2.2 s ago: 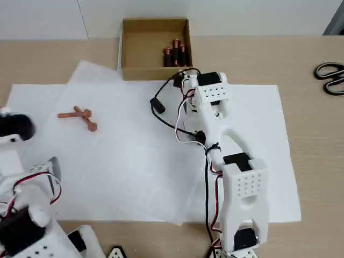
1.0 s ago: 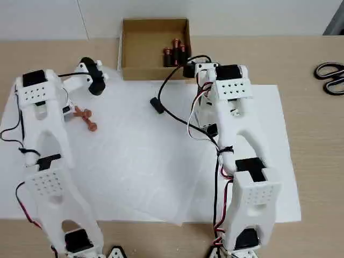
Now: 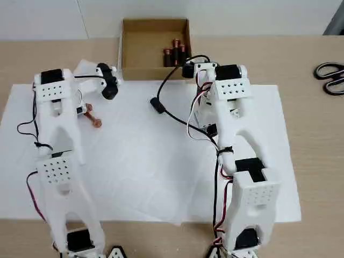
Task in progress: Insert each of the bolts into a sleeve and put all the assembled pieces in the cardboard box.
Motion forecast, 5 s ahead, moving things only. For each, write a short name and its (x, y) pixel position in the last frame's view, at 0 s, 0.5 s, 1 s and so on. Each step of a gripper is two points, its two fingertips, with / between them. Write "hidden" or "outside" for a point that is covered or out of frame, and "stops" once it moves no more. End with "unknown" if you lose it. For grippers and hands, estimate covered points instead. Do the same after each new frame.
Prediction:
copper bolt: (77, 111) (85, 120) (92, 126) (100, 121) (97, 101) (95, 88) (92, 90) (103, 78) (142, 84) (171, 101) (180, 111)
copper bolt: (89, 116) (97, 121) (101, 120) (102, 120) (102, 120) (102, 120) (102, 120) hidden hidden (102, 120) (102, 120)
black sleeve: (212, 130) (212, 130) (212, 130) (212, 130) hidden hidden (224, 113) (205, 131) (189, 146) (187, 150) (187, 150)
black sleeve: (157, 105) (163, 103) (164, 103) (164, 103) (164, 103) (164, 103) (164, 103) (164, 103) hidden (164, 103) (164, 103)
thin white paper sheet: (130, 140) (138, 144) stops
left gripper: (75, 108)/(77, 117) (83, 116)/(88, 123) (92, 118)/(99, 123) (100, 115)/(107, 120) (94, 100)/(102, 102) (91, 90)/(101, 91) (87, 90)/(98, 91) (98, 78)/(109, 77) (137, 84)/(148, 83) (166, 101)/(177, 101) (175, 110)/(185, 111)
right gripper: (206, 131)/(217, 127) (206, 131)/(217, 127) (206, 131)/(217, 127) (206, 126)/(217, 123) (204, 105)/(218, 103) (208, 98)/(224, 95) (213, 113)/(231, 111) (196, 131)/(212, 128) (180, 146)/(196, 141) (178, 151)/(194, 146) (178, 151)/(194, 146)

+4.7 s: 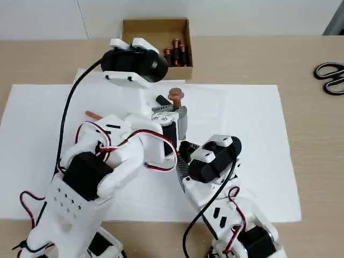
copper bolt: (177, 106) (181, 113) (182, 120) (180, 127) (178, 134) (177, 140) (182, 148) (185, 153) (186, 142) (185, 85) (167, 47)
black sleeve: (187, 150) (187, 150) (187, 150) hidden hidden hidden (186, 154) (186, 155) (186, 144) (185, 86) (167, 48)
left gripper: (173, 106)/(183, 107) (176, 113)/(186, 114) (177, 119)/(188, 121) (175, 126)/(186, 128) (173, 132)/(184, 134) (172, 137)/(183, 140) (167, 142)/(187, 146) (147, 145)/(183, 154) (97, 141)/(139, 146) (73, 144)/(114, 148) (68, 146)/(109, 149)
right gripper: (178, 151)/(194, 146) (178, 151)/(194, 146) (178, 152)/(194, 146) (177, 153)/(193, 147) (177, 153)/(192, 147) (176, 154)/(191, 148) (178, 154)/(193, 147) (177, 153)/(193, 147) (178, 143)/(194, 138) (177, 89)/(192, 85) (159, 47)/(173, 44)

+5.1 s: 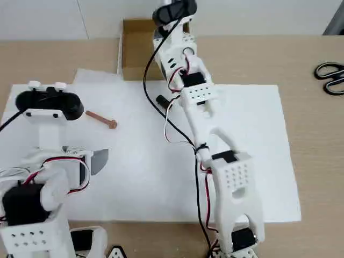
copper bolt: (163, 40) (159, 44) (160, 53) hidden (160, 56) (160, 56) (160, 56) (160, 56) hidden hidden (160, 56)
black sleeve: (163, 40) (159, 44) (159, 50) hidden (159, 53) hidden hidden hidden hidden hidden (159, 53)
right gripper: (156, 39)/(169, 35) (152, 44)/(167, 40) (150, 44)/(171, 41) (153, 50)/(173, 47) (158, 79)/(176, 75) (160, 85)/(177, 80) (162, 91)/(178, 85) (162, 95)/(177, 88) (159, 98)/(175, 91) (157, 103)/(173, 96) (156, 106)/(171, 100)

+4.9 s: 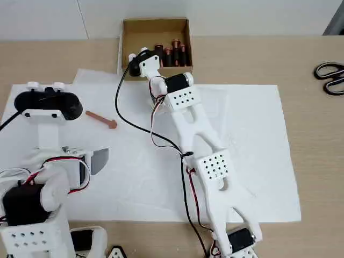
copper bolt: (102, 120) (102, 120) (101, 120) (101, 120) (101, 120) (101, 120) (101, 120) (101, 120) (102, 119) (106, 110) (107, 116)
black sleeve: hidden hidden (169, 107) (177, 125) (182, 128) (186, 121) (189, 114) (198, 116) (205, 121) stops
left gripper: (67, 147)/(108, 148) (67, 147)/(108, 148) (67, 147)/(108, 148) (67, 147)/(108, 148) (71, 141)/(108, 147) (77, 132)/(107, 144) (83, 123)/(107, 142) (84, 116)/(96, 138) (93, 113)/(98, 135) (100, 106)/(102, 125) (101, 112)/(102, 132)
right gripper: (156, 106)/(171, 99) (159, 106)/(170, 101) (163, 109)/(175, 104) (171, 126)/(182, 122) (176, 129)/(188, 125) (180, 122)/(191, 118) (184, 115)/(195, 111) (192, 118)/(204, 114) (199, 122)/(211, 119) stops

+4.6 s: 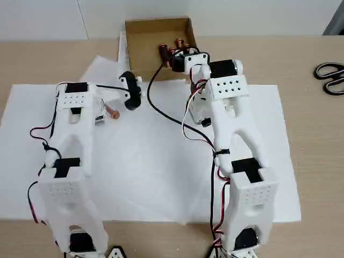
copper bolt: (107, 108) (107, 118) (107, 128) (107, 137) (107, 137) (109, 136) (110, 136) hidden hidden hidden (118, 127)
black sleeve: (206, 121) (206, 119) (207, 116) (207, 114) (207, 114) (207, 114) (207, 114) (207, 114) (206, 115) (205, 115) (203, 116)
thin white paper sheet: (139, 139) (141, 144) (143, 150) (144, 154) stops
left gripper: (101, 105)/(102, 123) (101, 114)/(102, 134) (101, 124)/(101, 144) (102, 131)/(102, 152) (104, 130)/(104, 149) (113, 130)/(112, 147) (116, 131)/(115, 147) (120, 124)/(122, 140) (123, 115)/(129, 130) (120, 118)/(129, 130) (118, 121)/(127, 130)
right gripper: (200, 123)/(212, 119) (201, 120)/(212, 117) (201, 118)/(213, 114) (202, 116)/(213, 112) (202, 116)/(213, 112) (202, 116)/(213, 112) (202, 116)/(213, 112) (202, 116)/(213, 112) (201, 116)/(212, 112) (199, 116)/(210, 113) (198, 117)/(209, 113)

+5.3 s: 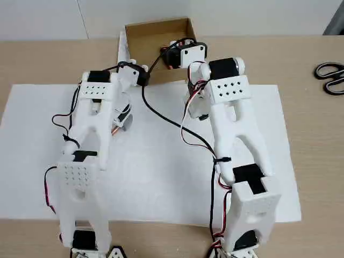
copper bolt: (117, 128) (118, 125) (111, 119) (100, 109) (119, 103) (161, 111) (172, 117) (171, 121) (171, 121) (172, 122) (173, 127)
black sleeve: (203, 116) (203, 116) (205, 89) (213, 114) (205, 140) (185, 149) (181, 153) stops
left gripper: (117, 122)/(126, 130) (116, 122)/(122, 128) (110, 113)/(119, 116) (96, 103)/(107, 103) (114, 98)/(126, 96) (156, 106)/(168, 105) (168, 111)/(179, 111) (167, 114)/(178, 115) (166, 114)/(178, 114) (168, 115)/(179, 115) (168, 121)/(179, 121)
right gripper: (198, 117)/(209, 113) (198, 117)/(209, 113) (198, 94)/(213, 88) (205, 118)/(221, 112) (197, 141)/(213, 136) (177, 152)/(192, 146) (173, 156)/(188, 149) stops

